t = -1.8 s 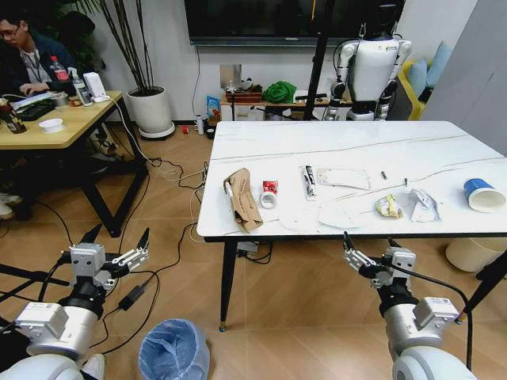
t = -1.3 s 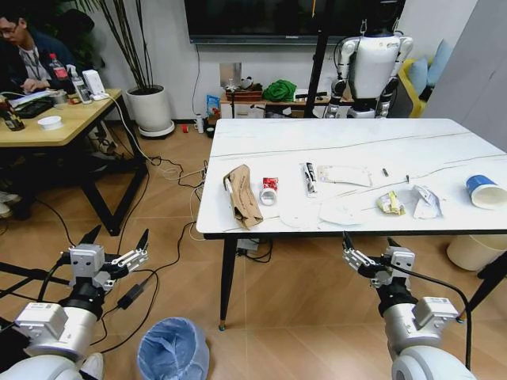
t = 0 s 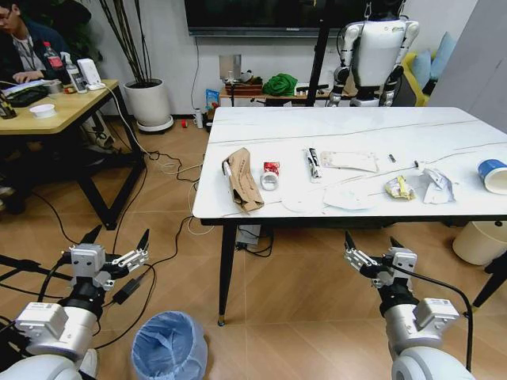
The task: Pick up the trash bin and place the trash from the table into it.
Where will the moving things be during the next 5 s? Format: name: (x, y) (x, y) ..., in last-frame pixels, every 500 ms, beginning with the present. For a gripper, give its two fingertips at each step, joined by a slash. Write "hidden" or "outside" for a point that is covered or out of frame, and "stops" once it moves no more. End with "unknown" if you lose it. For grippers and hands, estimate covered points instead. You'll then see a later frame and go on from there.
trash bin with blue liner: (170, 348) (168, 347) (166, 345) (165, 344) (164, 342) (161, 341) (159, 339) (158, 337) (156, 336) (154, 334) (152, 333)
crushed red soda can: (270, 176) (271, 170) (271, 164) (272, 157) (272, 150) (273, 143) (274, 136) (274, 128) (274, 120) (275, 112) (276, 103)
brown paper bag: (242, 180) (242, 174) (242, 167) (242, 160) (242, 153) (242, 145) (242, 137) (242, 129) (241, 121) (241, 112) (241, 103)
robot's left gripper: (104, 229)/(146, 232) (102, 225)/(145, 228) (100, 223)/(142, 227) (101, 223)/(144, 227) (99, 226)/(142, 229) (98, 228)/(141, 232) (98, 232)/(140, 236) (97, 232)/(140, 236) (97, 234)/(140, 237) stops
robot's right gripper: (387, 237)/(349, 233) (386, 240)/(348, 236) (387, 239)/(349, 236) (385, 239)/(347, 235) (383, 240)/(345, 236) (380, 240)/(343, 237) (379, 241)/(342, 238) (377, 241)/(341, 238) (376, 243)/(340, 240) stops

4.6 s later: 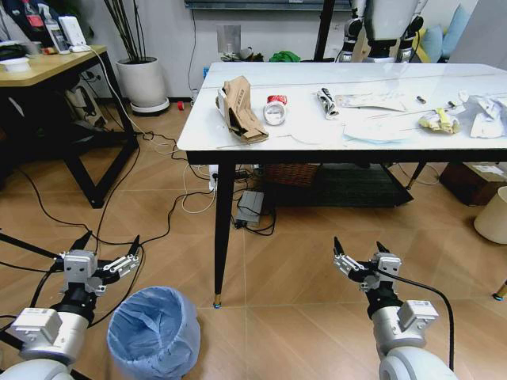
trash bin with blue liner: (154, 334) (152, 332) (150, 330) (150, 330) (150, 330) (150, 330) (150, 330) (150, 331) (152, 330) (158, 327) (165, 324)
crushed red soda can: (275, 110) (276, 101) (277, 91) stops
brown paper bag: (241, 111) (241, 101) (240, 89) stops
robot's left gripper: (94, 235)/(137, 238) (95, 237)/(137, 241) (94, 240)/(136, 242) (90, 269)/(130, 270) (80, 297)/(117, 298) (88, 295)/(122, 298) (101, 309)/(132, 313) (106, 316)/(133, 320) (118, 318)/(129, 319) (126, 319)/(126, 319) (133, 313)/(133, 313)
robot's right gripper: (374, 242)/(338, 239) (372, 242)/(337, 239) (369, 243)/(334, 240) (366, 243)/(332, 239) (359, 242)/(327, 237) (354, 243)/(323, 239) (357, 246)/(325, 241) (356, 247)/(325, 242) (358, 247)/(326, 242) (359, 248)/(327, 243) (363, 251)/(331, 246)

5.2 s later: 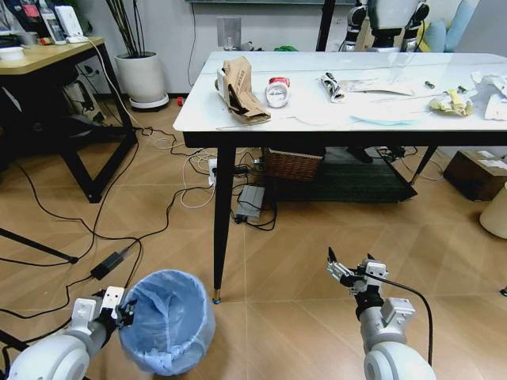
trash bin with blue liner: (167, 322) (191, 312) (215, 302) (206, 302) (199, 301) (200, 300) (201, 300) (204, 300) (206, 298) stops
crushed red soda can: (277, 92) (277, 92) (277, 92) (277, 92) (277, 95) (277, 104) (276, 114) (275, 123) (275, 131) (274, 139) (273, 146)
brown paper bag: (241, 91) (241, 91) (241, 91) (241, 91) (242, 94) (242, 105) (242, 115) (242, 124) (242, 133) (242, 141) (242, 148)
robot's left gripper: (135, 303)/(135, 303) (151, 279)/(152, 279) (174, 282)/(174, 282) (162, 289)/(163, 289) (158, 282)/(158, 282) (159, 282)/(159, 282) (160, 282)/(160, 282) (163, 283)/(164, 283) (164, 282)/(164, 282) (166, 283)/(166, 283) (166, 285)/(166, 285)
robot's right gripper: (365, 253)/(332, 248) (367, 257)/(333, 253) (366, 260)/(333, 255) (365, 263)/(332, 260) (365, 261)/(332, 258) (366, 260)/(332, 257) (366, 261)/(333, 258) (372, 256)/(336, 253) (378, 250)/(340, 246) (384, 249)/(346, 244) (387, 246)/(348, 241)

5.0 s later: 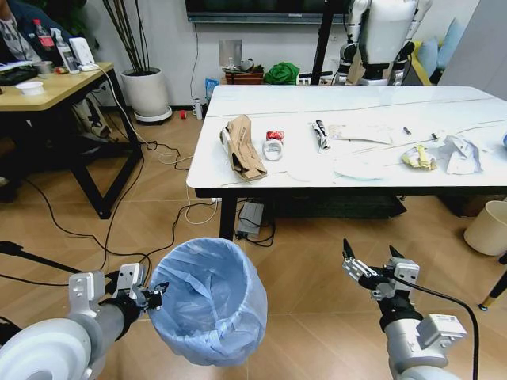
trash bin with blue liner: (208, 302) (209, 304) (210, 304) (210, 305) (211, 305) (211, 308) (212, 310) (210, 313) (213, 317) (219, 322) (222, 324)
crushed red soda can: (273, 146) (273, 153) (273, 160) (272, 166) (272, 172) (271, 178) (271, 184) stops
brown paper bag: (242, 148) (242, 155) (242, 163) (243, 170) (243, 176) (243, 182) (243, 188) stops
robot's left gripper: (166, 285)/(166, 285) (167, 288)/(167, 288) (168, 288)/(168, 288) (168, 288)/(168, 288) (169, 289)/(169, 289) (168, 291)/(168, 291) (169, 294)/(169, 294) (168, 297)/(168, 297) (171, 299)/(171, 299) (179, 305)/(179, 305) (179, 304)/(179, 304)
robot's right gripper: (387, 246)/(348, 241) (388, 245)/(349, 240) (379, 245)/(342, 242) (380, 244)/(343, 240) (383, 241)/(345, 237) (384, 239)/(346, 236) (386, 240)/(348, 236) (387, 225)/(351, 222) (364, 202)/(332, 203) (351, 176)/(323, 178) (310, 178)/(283, 181)

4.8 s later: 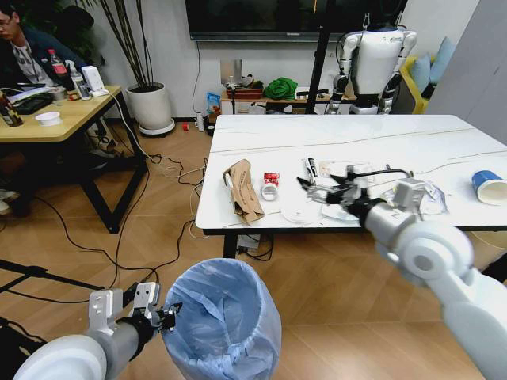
trash bin with blue liner: (222, 325) (222, 323) (223, 321) (223, 318) (225, 315) (224, 313) (223, 310) (223, 308) (226, 309) (229, 311) (231, 312)
crushed red soda can: (270, 187) (270, 187) (270, 187) (270, 187) (270, 187) (269, 185) (268, 176) (258, 165) (239, 186) (228, 237) (224, 299)
robot's left gripper: (180, 305)/(180, 305) (180, 304)/(180, 304) (180, 303)/(181, 302) (181, 302)/(181, 302) (182, 300)/(182, 300) (182, 298)/(182, 298) (181, 297)/(181, 297) (179, 293)/(180, 293) (184, 292)/(185, 292) (186, 294)/(186, 294) (189, 294)/(189, 294)
robot's right gripper: (325, 176)/(298, 179) (309, 188)/(282, 191) (290, 179)/(266, 182) (283, 183)/(262, 188) (280, 185)/(263, 188) (273, 186)/(268, 187) (271, 183)/(270, 183) (265, 163)/(265, 163) (243, 197)/(242, 197) (237, 253)/(236, 254) (242, 271)/(235, 281)

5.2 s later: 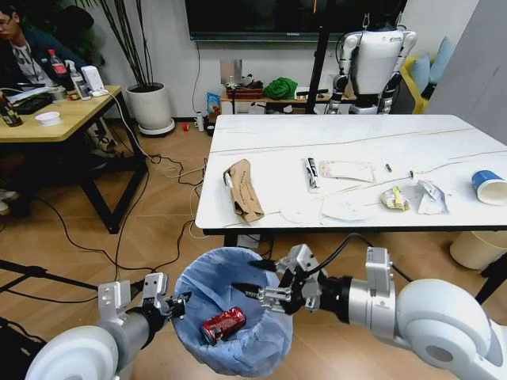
brown paper bag: (243, 192) (243, 192) (243, 192) (243, 192) (243, 192) (238, 190) (230, 173) (226, 207) (223, 241) (231, 257) (238, 264)
robot's right gripper: (249, 266)/(237, 284) (289, 201)/(262, 216) (264, 177)/(235, 188) (252, 184)/(223, 190) (245, 194)/(223, 198) (239, 198)/(234, 199) (237, 178)/(237, 178) (226, 216)/(226, 216) (246, 255)/(246, 255) (259, 278)/(259, 278) (271, 272)/(263, 286)

